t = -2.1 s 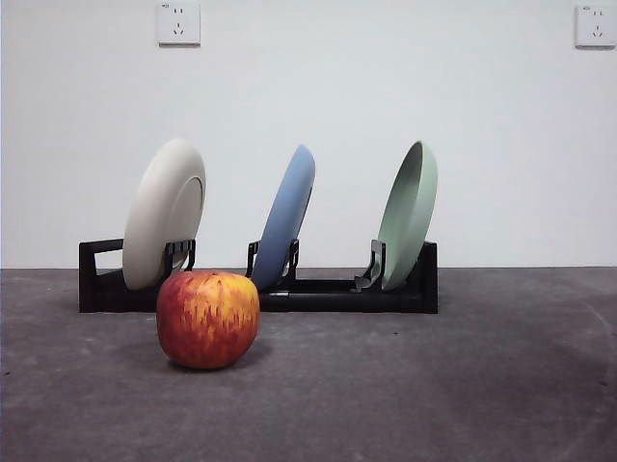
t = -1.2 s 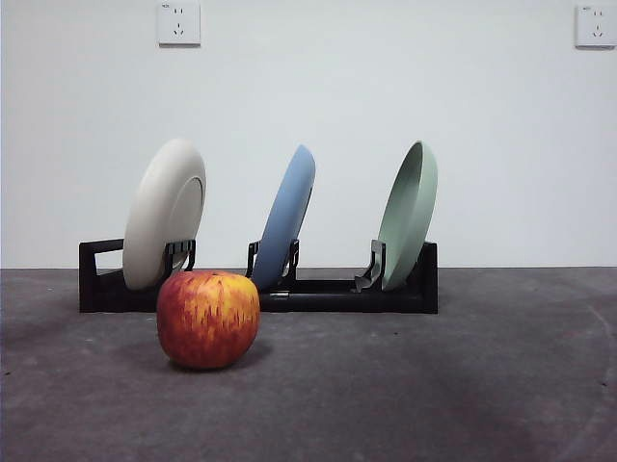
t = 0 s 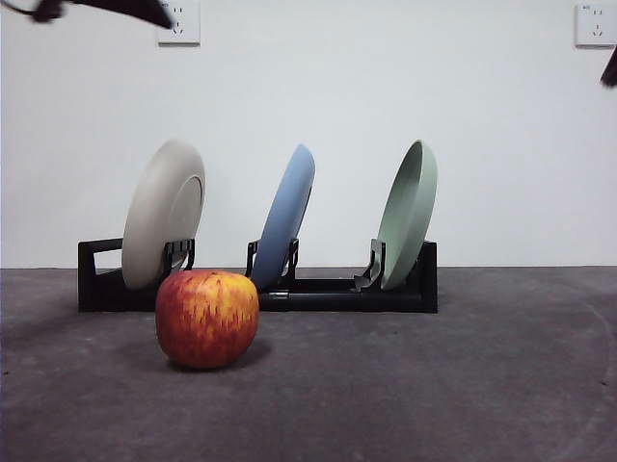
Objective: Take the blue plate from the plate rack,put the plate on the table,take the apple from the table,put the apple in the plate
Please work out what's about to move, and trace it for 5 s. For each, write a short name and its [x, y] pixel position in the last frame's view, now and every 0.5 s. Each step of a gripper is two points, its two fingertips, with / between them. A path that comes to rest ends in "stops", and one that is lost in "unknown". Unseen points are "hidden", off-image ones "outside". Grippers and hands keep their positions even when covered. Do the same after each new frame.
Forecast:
blue plate: [283, 218] [283, 218] [283, 218] [283, 218] [281, 218] [279, 218] [286, 122] [317, 25] [381, 32] [466, 150] [508, 298]
left gripper: [171, 28]/[173, 26] [283, 88]/[291, 81] [281, 149]/[316, 125] [291, 165]/[326, 150] [297, 159]/[315, 162] [297, 159]/[312, 164] [293, 53]/[310, 59] outside outside [527, 103]/[544, 124] [549, 301]/[563, 325]
right gripper: [602, 82]/[608, 87] [551, 113]/[557, 118] [526, 115]/[533, 120] [531, 118]/[538, 124] [538, 122]/[545, 128] [545, 128]/[553, 133] [551, 131]/[559, 136] outside outside outside outside

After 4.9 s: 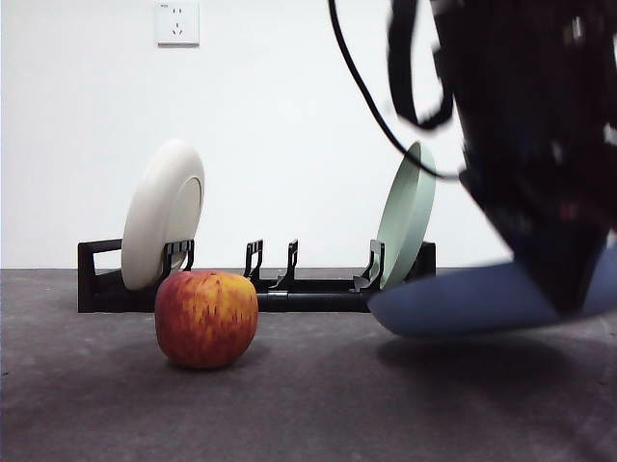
blue plate: [509, 293] [502, 317] [503, 322] [494, 336] stops
left gripper: [553, 295]/[569, 319] [531, 325]/[539, 348] [531, 330]/[539, 353] [503, 359]/[517, 387] [480, 294]/[526, 341] [483, 86]/[538, 71] outside outside outside outside outside
right gripper: outside outside outside outside outside outside outside [340, 12]/[426, 97] [193, 92]/[312, 155] [146, 258]/[262, 268] [158, 307]/[258, 298]

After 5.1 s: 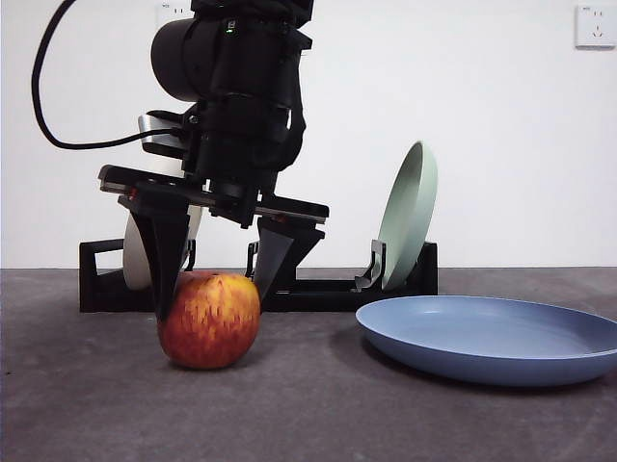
red-yellow apple: [207, 319] [306, 151] [460, 224] [491, 293] [481, 304] stops
right gripper: [162, 320]/[256, 306] [263, 150]/[352, 139] [417, 221]/[511, 217] [447, 293]/[540, 290] [437, 304]/[530, 302] [461, 174]/[573, 184] outside outside outside outside outside

